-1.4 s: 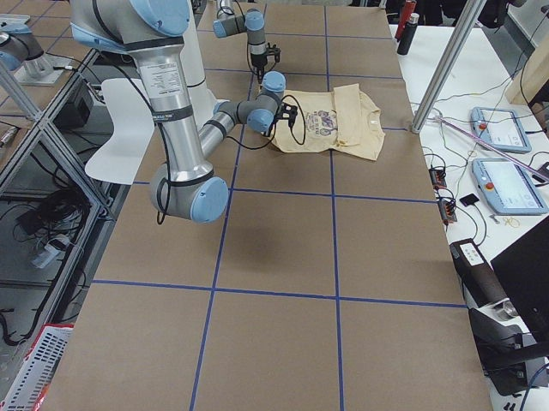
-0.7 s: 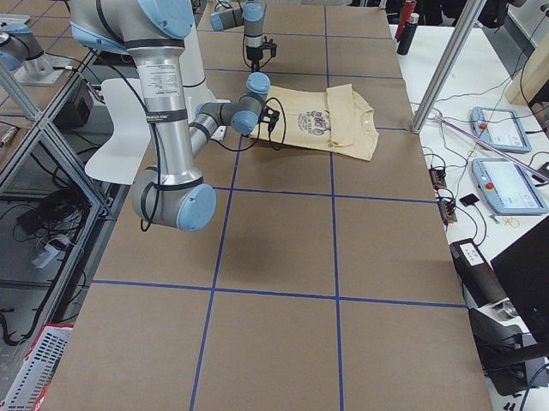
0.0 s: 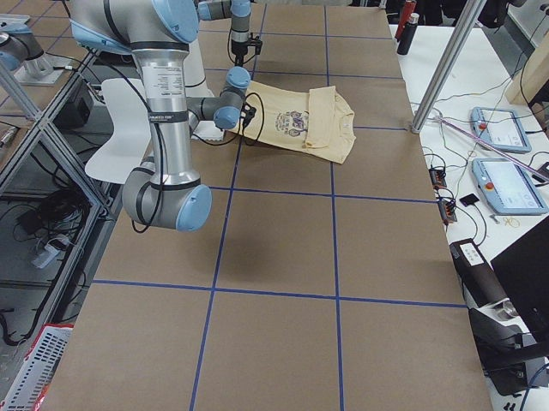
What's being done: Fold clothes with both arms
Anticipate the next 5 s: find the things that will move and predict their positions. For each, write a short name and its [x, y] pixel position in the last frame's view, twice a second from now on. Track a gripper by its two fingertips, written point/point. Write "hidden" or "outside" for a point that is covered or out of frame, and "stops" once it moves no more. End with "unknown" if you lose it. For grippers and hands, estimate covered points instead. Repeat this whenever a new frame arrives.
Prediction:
pale yellow printed T-shirt: [299, 121] [305, 121] [311, 121] [317, 121] [321, 121] [325, 121] [329, 122] [327, 121] [323, 120] stops
robot's left gripper: [239, 79]/[239, 80] [244, 76]/[244, 76] [277, 66]/[277, 66] [304, 59]/[304, 59] [325, 66]/[325, 66] [340, 67]/[340, 67] [329, 58]/[329, 58] [319, 50]/[319, 50] [310, 50]/[310, 51] [303, 47]/[303, 47] [301, 47]/[301, 47]
robot's right gripper: [222, 127]/[222, 127] [237, 128]/[236, 128] [270, 122]/[269, 122] [301, 117]/[301, 118] [331, 123]/[331, 123] [351, 125]/[351, 125] [356, 122]/[356, 122] [348, 115]/[348, 116] [320, 113]/[320, 113] [305, 113]/[305, 113] [308, 115]/[308, 116]

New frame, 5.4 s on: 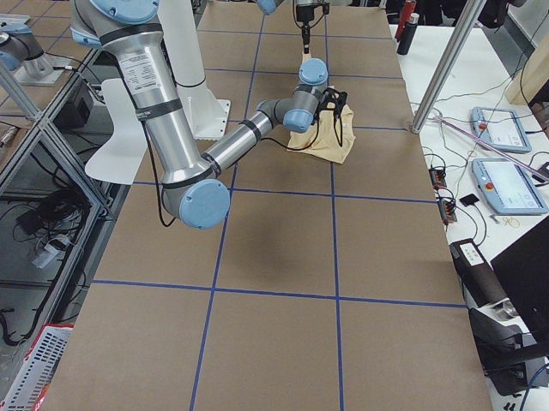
robot's left gripper: [306, 54]/[306, 54] [313, 61]/[313, 61] [321, 65]/[321, 66] [338, 78]/[338, 79] [347, 87]/[347, 87] [346, 91]/[347, 91] [346, 93]/[346, 93] [346, 93]/[346, 93] [347, 92]/[347, 92] [347, 91]/[347, 92] [347, 85]/[349, 90]
robot's right gripper: [317, 118]/[317, 118] [328, 120]/[328, 121] [338, 123]/[338, 124] [348, 129]/[348, 130] [358, 136]/[358, 136] [354, 143]/[354, 144] [350, 151]/[350, 151] [350, 154]/[350, 154] [351, 149]/[351, 149] [352, 147]/[351, 149] [355, 141]/[350, 156]

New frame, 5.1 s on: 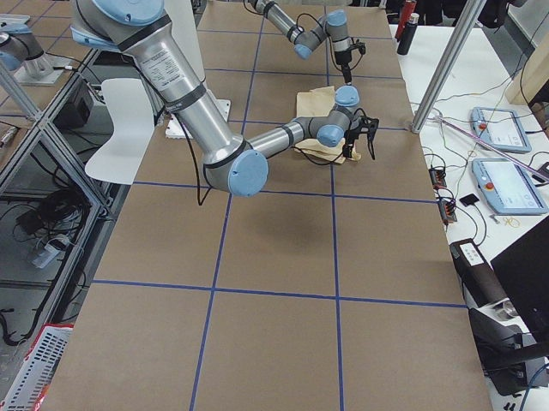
pale yellow printed T-shirt: [326, 125] [326, 125] [326, 125] [326, 125] [326, 125] [326, 125] [325, 125] [323, 124] [320, 123] [304, 122] [289, 121]
robot's left gripper: [347, 83]/[349, 89] [344, 78]/[346, 83] [340, 71]/[341, 75] [338, 66]/[338, 69] stops
robot's right gripper: [355, 140]/[350, 156] [344, 132]/[339, 150] [320, 123]/[313, 139] [309, 133]/[301, 148] [307, 140]/[299, 154] [303, 140]/[295, 154] [301, 141]/[295, 153] [299, 146]/[298, 147] [292, 138]/[292, 139] [269, 126]/[269, 127] [244, 115]/[244, 116]

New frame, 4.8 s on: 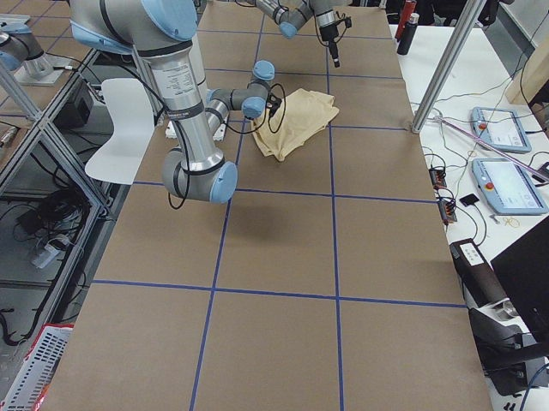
pale yellow printed T-shirt: [292, 122] [284, 121] [276, 120] [269, 120] stops
robot's left gripper: [336, 64]/[337, 67] [336, 64]/[337, 67] [336, 64]/[337, 68] [335, 64]/[336, 68] [325, 65]/[326, 69] [303, 78]/[305, 84] [292, 85]/[295, 92] [290, 87]/[292, 94] [289, 89]/[290, 95] stops
robot's right gripper: [252, 119]/[252, 119] [234, 111]/[234, 111] [229, 102]/[226, 109] [240, 94]/[232, 108] [270, 97]/[262, 113] [300, 98]/[294, 116] [310, 100]/[304, 119] [311, 100]/[306, 119] stops

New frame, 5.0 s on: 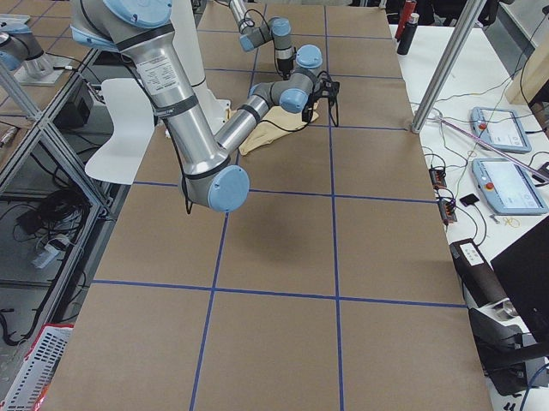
pale yellow printed T-shirt: [269, 120] [270, 120] [270, 120] [276, 118] [285, 115] [294, 114] [304, 113] [313, 112] stops
robot's left gripper: [288, 91]/[289, 95] [289, 93]/[289, 93] [289, 92]/[289, 92] [298, 91]/[298, 91] [316, 92]/[316, 92] [331, 97]/[331, 97] [342, 100]/[342, 100] [351, 95]/[351, 96] [354, 90]/[356, 92] [349, 74]/[354, 80] [325, 58]/[328, 61]

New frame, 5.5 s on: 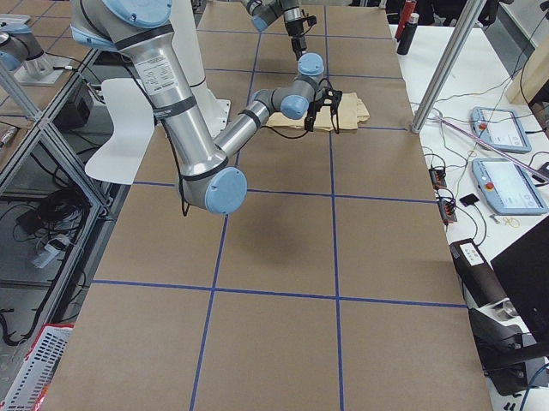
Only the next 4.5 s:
robot's left gripper: [300, 61]/[304, 60] [283, 78]/[289, 77] [282, 87]/[288, 87] [282, 88]/[288, 90] [280, 90]/[286, 92] stops
robot's right gripper: [317, 112]/[311, 130] [319, 113]/[312, 131] [319, 114]/[313, 132] [319, 114]/[313, 132] [320, 115]/[313, 133] [320, 115]/[313, 133] [318, 115]/[311, 133] [307, 117]/[300, 133] [302, 111]/[294, 124] [291, 110]/[282, 123]

